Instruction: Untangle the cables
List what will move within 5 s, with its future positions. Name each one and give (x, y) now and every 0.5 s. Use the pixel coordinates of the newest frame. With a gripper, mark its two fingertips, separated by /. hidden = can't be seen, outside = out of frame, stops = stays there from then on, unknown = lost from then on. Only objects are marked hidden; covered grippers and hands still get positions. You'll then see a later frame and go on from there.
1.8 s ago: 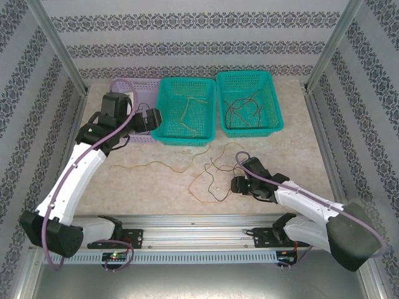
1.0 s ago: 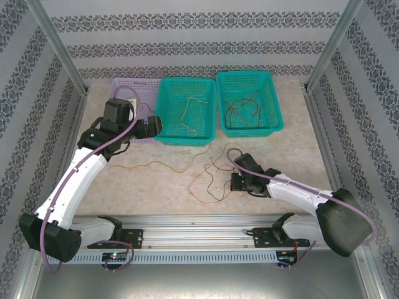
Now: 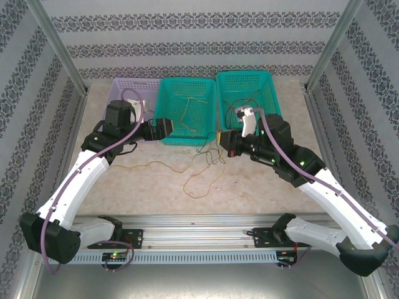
black cable: (211, 150) (199, 141) (193, 138) (190, 140) (187, 141) (185, 143) (168, 130) (142, 102) (141, 92) (127, 93) (125, 97)
robot's left gripper: (151, 126)/(171, 125) (173, 121)/(183, 126) (186, 125)/(192, 132) (189, 129)/(191, 131) (189, 129)/(189, 129) (188, 128)/(188, 128) (168, 105)/(168, 105) (135, 63)/(135, 63) (121, 52)/(121, 52) (108, 52)/(108, 52) (111, 58)/(111, 58)
robot's right gripper: (218, 136)/(218, 136) (206, 117)/(206, 117) (200, 121)/(200, 121) (197, 122)/(197, 122) (196, 123)/(201, 122) (211, 150)/(221, 146) (221, 172)/(234, 171) (222, 181)/(235, 181) (219, 180)/(231, 181) stops

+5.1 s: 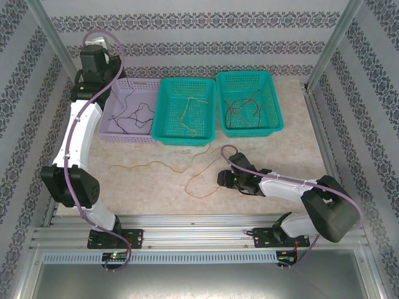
black cable: (126, 98) (133, 104) (136, 110) (133, 110) stops
orange-yellow cable: (210, 170) (211, 170) (213, 171) (214, 173) (216, 167) (211, 148) (205, 127) (200, 102) (196, 80) (195, 76) (195, 72)
robot's left gripper: (113, 61)/(113, 61) (128, 84)/(128, 84) (128, 94)/(139, 90) (121, 88)/(141, 79) (119, 90)/(138, 81) (124, 94)/(146, 89) (124, 92)/(147, 93) (119, 96)/(144, 93) (115, 113)/(138, 105) (114, 111)/(136, 103) (113, 110)/(136, 102)
robot's right gripper: (220, 179)/(229, 181) (222, 179)/(229, 181) (225, 180)/(229, 180) (226, 178)/(226, 178) (228, 164)/(228, 164) (226, 162)/(226, 162) (215, 137)/(215, 137) (207, 96)/(207, 96) (207, 46)/(207, 46) (206, 29)/(206, 29) (199, 35)/(199, 35)

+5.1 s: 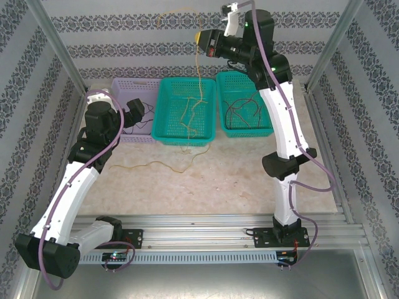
orange-yellow cable: (195, 72) (197, 102) (196, 120) (195, 123) (195, 123) (195, 123) (195, 123) (195, 123) (195, 123) (193, 122) (191, 120)
robot's right gripper: (197, 37)/(197, 37) (194, 57)/(194, 57) (190, 93)/(190, 93) (189, 106)/(189, 106) (184, 117)/(192, 115) (178, 94)/(192, 89) (180, 140)/(194, 135) (178, 161)/(190, 156) (179, 160)/(190, 155) (182, 155)/(182, 155) (169, 133)/(169, 133)

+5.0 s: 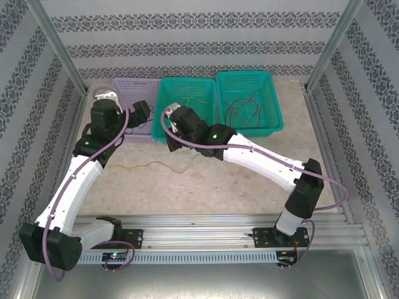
orange-yellow cable: (191, 120) (184, 111) (187, 113) stops
yellow cable: (163, 164) (163, 164) (163, 164) (163, 164) (163, 164) (163, 164) (163, 164) (167, 173) (176, 173) (187, 164) (203, 137)
robot's right gripper: (169, 133)/(169, 133) (171, 98)/(171, 98) (178, 117)/(178, 117) (176, 108)/(187, 106) (179, 139)/(191, 134) (185, 166)/(197, 163) (184, 166)/(195, 165) (188, 165)/(188, 165) (194, 162)/(194, 162) (203, 153)/(203, 153) (214, 136)/(214, 136)

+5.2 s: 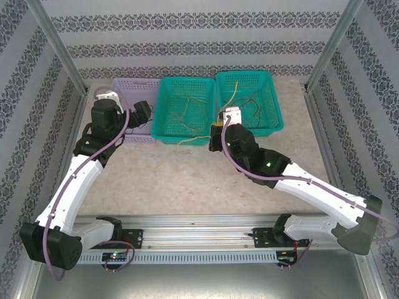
yellow cable: (211, 123) (202, 105) (194, 88) (194, 78) (191, 82) (185, 94) (181, 105) (182, 112) (183, 118) (186, 113) (190, 107)
robot's right gripper: (215, 125)/(215, 125) (217, 98)/(217, 98) (212, 78)/(212, 78) (208, 67)/(208, 67) (202, 72)/(202, 72) (197, 83)/(197, 83) (190, 101)/(190, 101) (189, 114)/(189, 114) (195, 122)/(195, 122) (192, 124)/(195, 122) (187, 110)/(195, 107)

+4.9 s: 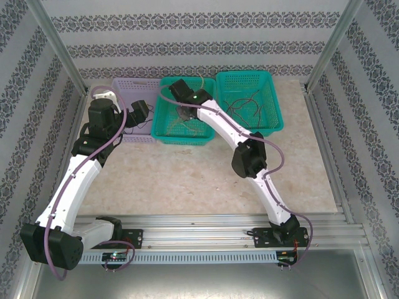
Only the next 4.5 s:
yellow cable: (188, 108) (195, 106) (196, 110) (196, 115) (196, 118) (194, 119) (188, 120) (184, 120) (187, 122) (189, 124)
robot's right gripper: (187, 114)/(195, 110) (183, 107)/(193, 103) (182, 110)/(195, 105) (177, 118)/(196, 112) (186, 122)/(204, 110) (189, 118)/(193, 115) (187, 123)/(187, 123) (189, 132)/(189, 132) (187, 117)/(199, 111) (183, 117)/(198, 108)

